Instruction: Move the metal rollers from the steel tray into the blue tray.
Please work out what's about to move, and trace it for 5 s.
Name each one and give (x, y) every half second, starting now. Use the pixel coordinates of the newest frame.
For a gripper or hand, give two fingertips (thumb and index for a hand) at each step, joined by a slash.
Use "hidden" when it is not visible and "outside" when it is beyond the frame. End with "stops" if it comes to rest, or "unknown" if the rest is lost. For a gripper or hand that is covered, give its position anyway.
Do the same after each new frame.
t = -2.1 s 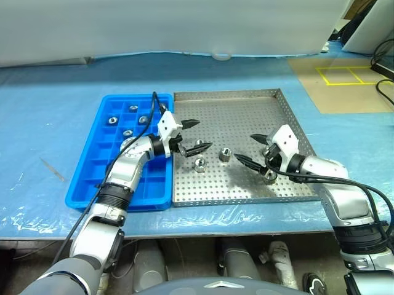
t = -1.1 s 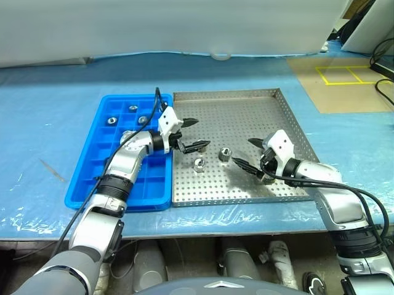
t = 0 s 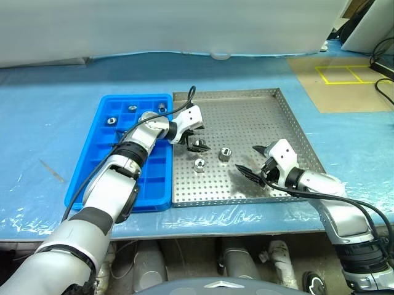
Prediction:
metal roller: (201, 146) (200, 138) (197, 102) (170, 113) (147, 120) (132, 127) (145, 135) hidden (98, 155) (95, 158) (98, 155)
metal roller: (199, 165) (200, 165) (200, 165) (212, 167) (223, 168) (232, 170) (230, 169) (218, 167) (197, 165) (194, 159) (194, 138)
metal roller: (225, 154) (225, 154) (225, 154) (238, 158) (250, 163) (259, 167) (257, 166) (245, 160) (223, 154) (220, 154) (224, 154)
metal roller: hidden hidden hidden (305, 174) (320, 184) (331, 192) (331, 192) hidden hidden hidden hidden
metal roller: hidden hidden (270, 176) hidden hidden hidden hidden (288, 189) (267, 175) (265, 174) (269, 176)
left gripper: (204, 128)/(211, 149) (207, 132)/(211, 144) (204, 91)/(213, 99) (172, 104)/(183, 108) (146, 113)/(158, 114) (128, 122)/(141, 119) (147, 121)/(163, 121) (186, 109)/(202, 125) (209, 142)/(214, 162) (205, 150)/(206, 165) (203, 131)/(209, 140)
right gripper: (252, 147)/(235, 165) (251, 142)/(233, 159) (240, 119)/(222, 136) (218, 109)/(205, 127) (199, 115)/(190, 134) (184, 119)/(178, 140) (192, 119)/(184, 140) (222, 120)/(210, 140) (256, 134)/(238, 151) (255, 132)/(237, 149) (245, 126)/(228, 145)

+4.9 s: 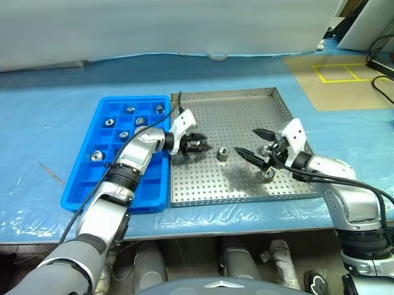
metal roller: (97, 156) (105, 151) (126, 142) (142, 136) (140, 136) (118, 144) (98, 156) (89, 161) (104, 153) (120, 144) (127, 141)
metal roller: (195, 143) (187, 117) (142, 135) (124, 153) (127, 159) hidden hidden (79, 206) hidden hidden hidden
metal roller: (223, 154) (231, 155) (247, 162) (257, 166) hidden (241, 159) (225, 155) (210, 149) (186, 133) (161, 127) (156, 138)
metal roller: (267, 149) (275, 154) (298, 166) (315, 176) (321, 180) hidden hidden (257, 145) hidden hidden hidden
metal roller: hidden (294, 167) (317, 181) (334, 194) (341, 200) hidden hidden (276, 154) hidden hidden hidden
metal roller: (267, 175) (275, 179) hidden hidden (308, 200) (286, 186) (269, 176) (261, 171) (274, 179) hidden hidden
left gripper: (207, 137)/(212, 147) (188, 108)/(200, 112) (139, 124)/(153, 127) (114, 142)/(132, 144) (136, 137)/(157, 142) (194, 114)/(212, 127) (211, 130)/(224, 146) (215, 139)/(224, 154) (190, 124)/(200, 134) (164, 117)/(175, 124) (154, 126)/(171, 130)
right gripper: (252, 130)/(235, 148) (215, 111)/(204, 130) (185, 121)/(180, 143) (171, 126)/(169, 149) (187, 125)/(182, 147) (227, 120)/(215, 140) (261, 131)/(241, 147) (273, 135)/(249, 150) (232, 124)/(216, 141) (195, 120)/(187, 140) (192, 122)/(185, 142)

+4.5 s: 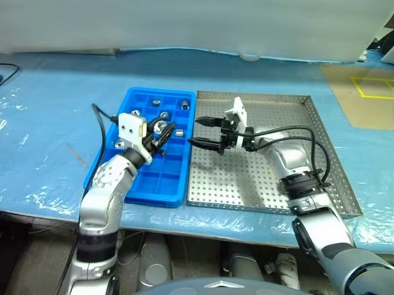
metal roller: (120, 144) (127, 141) (134, 139) (140, 136) (112, 147) (91, 157) (91, 156) (94, 155) stops
metal roller: (161, 127) (156, 138) (151, 149) (148, 157) (124, 168) (105, 176) (107, 176) (110, 174) stops
metal roller: hidden hidden hidden (308, 169) (281, 156) (259, 146) (259, 146) hidden (255, 143) (255, 143) (249, 116)
metal roller: hidden hidden hidden (326, 186) hidden (275, 153) (261, 143) (261, 136) (252, 133) (252, 133) (251, 107)
metal roller: hidden hidden hidden hidden hidden (260, 169) (261, 170) (264, 171) (264, 171) (264, 172) (257, 151)
left gripper: (164, 117)/(175, 124) (154, 126)/(171, 130) (145, 134)/(166, 137) (142, 132)/(166, 138) (190, 128)/(209, 141) (222, 126)/(237, 145) (221, 126)/(235, 145) (218, 123)/(232, 142) (219, 123)/(234, 143) (218, 123)/(233, 143) (214, 120)/(231, 127)
right gripper: (195, 120)/(187, 140) (192, 122)/(185, 142) (190, 123)/(183, 145) (190, 125)/(183, 146) (239, 141)/(224, 156) (269, 155)/(249, 165) (267, 147)/(247, 157) (265, 136)/(248, 146) (265, 123)/(244, 132) (255, 140)/(244, 149) (254, 119)/(243, 123)

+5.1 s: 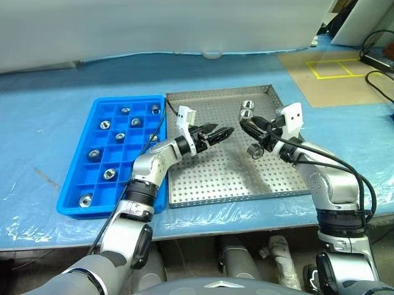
metal roller: (246, 115) (235, 122) (223, 128) (206, 116) (206, 113) (215, 121) (216, 123) (217, 122) (214, 120) (201, 111) (208, 109)
metal roller: (248, 106) (234, 113) (219, 121) (203, 109) (202, 106) (212, 114) (214, 115) (215, 115) (211, 113) (197, 106) (203, 103)
metal roller: (255, 151) (250, 160) (244, 169) (243, 163) (240, 157) (238, 157) (235, 158) (232, 159) (232, 155) (239, 135) (235, 136)
left gripper: (218, 125)/(234, 128) (222, 117)/(233, 119) (227, 109)/(233, 109) (203, 94)/(207, 92) (201, 91)/(205, 90) (215, 99)/(219, 98) (217, 101)/(221, 100) (218, 101)/(223, 101) (214, 99)/(218, 99) (194, 91)/(198, 90) (202, 87)/(205, 86)
right gripper: (252, 118)/(239, 122) (240, 124)/(229, 130) (228, 131)/(219, 138) (226, 125)/(220, 132) (226, 120)/(219, 126) (225, 119)/(217, 124) (224, 119)/(214, 125) (222, 121)/(212, 127) (223, 117)/(213, 122) (235, 98)/(226, 99) (231, 98)/(221, 100)

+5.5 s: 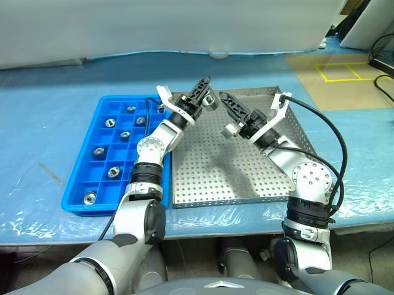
metal roller: (99, 152) (99, 152) (99, 152) (102, 151) (104, 151) hidden hidden (136, 140) (136, 140) hidden hidden
metal roller: (89, 198) (89, 198) (89, 198) (92, 196) (100, 191) (124, 171) hidden hidden hidden (121, 175) (122, 174)
metal roller: (114, 172) (114, 172) (114, 172) (115, 171) (122, 168) (147, 157) hidden hidden hidden (144, 159) (145, 158)
metal roller: (211, 103) (213, 108) (211, 106) (234, 77) (215, 95) (191, 101) (192, 102) (194, 103) (192, 111) (185, 125) (171, 152)
metal roller: (207, 96) (209, 100) (207, 97) (169, 88) (168, 86) (148, 122) (156, 132) (165, 141) (168, 145) stops
metal roller: (230, 131) (225, 133) (226, 133) (249, 113) (234, 126) (212, 128) (212, 130) (212, 131) (212, 138) (208, 149) (200, 170)
left gripper: (206, 78)/(210, 77) (211, 82)/(215, 81) (207, 80)/(211, 79) (162, 74)/(165, 73) (164, 69)/(168, 67) (146, 110)/(156, 112) (153, 120)/(167, 122) (161, 129)/(178, 133) (162, 128)/(181, 134) (148, 120)/(169, 130) (142, 138)/(161, 150)
right gripper: (224, 93)/(220, 93) (216, 96)/(211, 101) (215, 100)/(210, 103) (242, 74)/(237, 79) (220, 91)/(216, 95) (196, 95)/(191, 101) (197, 96)/(192, 102) (199, 98)/(193, 103) (197, 106)/(191, 111) (189, 119)/(183, 125) (173, 146)/(169, 153)

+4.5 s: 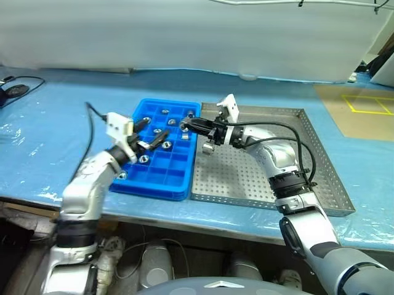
metal roller: hidden hidden (135, 139) (133, 140) (125, 144) (120, 145) (120, 144) (120, 143) (117, 144) stops
metal roller: (121, 175) (122, 174) (122, 174) hidden hidden (108, 185) (107, 184) hidden hidden hidden hidden
metal roller: (185, 125) (171, 152) (159, 175) (154, 178) (148, 181) (147, 183) hidden (144, 182) stops
metal roller: (208, 149) (200, 170) (193, 184) (196, 162) (204, 126) (201, 132) (194, 126) (163, 113) (162, 138) (165, 155) (166, 164)
left gripper: (148, 120)/(169, 130) (142, 138)/(161, 150) (140, 150)/(159, 164) (157, 142)/(176, 157) (185, 132)/(202, 146) (201, 123)/(219, 134) (197, 120)/(208, 124) (169, 108)/(176, 108) (167, 134)/(176, 137) (166, 145)/(178, 152) (175, 131)/(190, 143)
right gripper: (189, 119)/(183, 125) (173, 146)/(169, 153) (162, 162)/(159, 172) (172, 132)/(167, 143) (193, 94)/(185, 96) (190, 101)/(182, 106) (193, 94)/(186, 98) (200, 76)/(196, 77) (197, 81)/(193, 81) (197, 85)/(190, 86) (210, 90)/(202, 92)
human hand: outside outside outside outside outside (322, 80)/(313, 70) (172, 115)/(158, 115) (154, 128)/(144, 127) (172, 131)/(163, 132) (249, 110)/(244, 105) outside

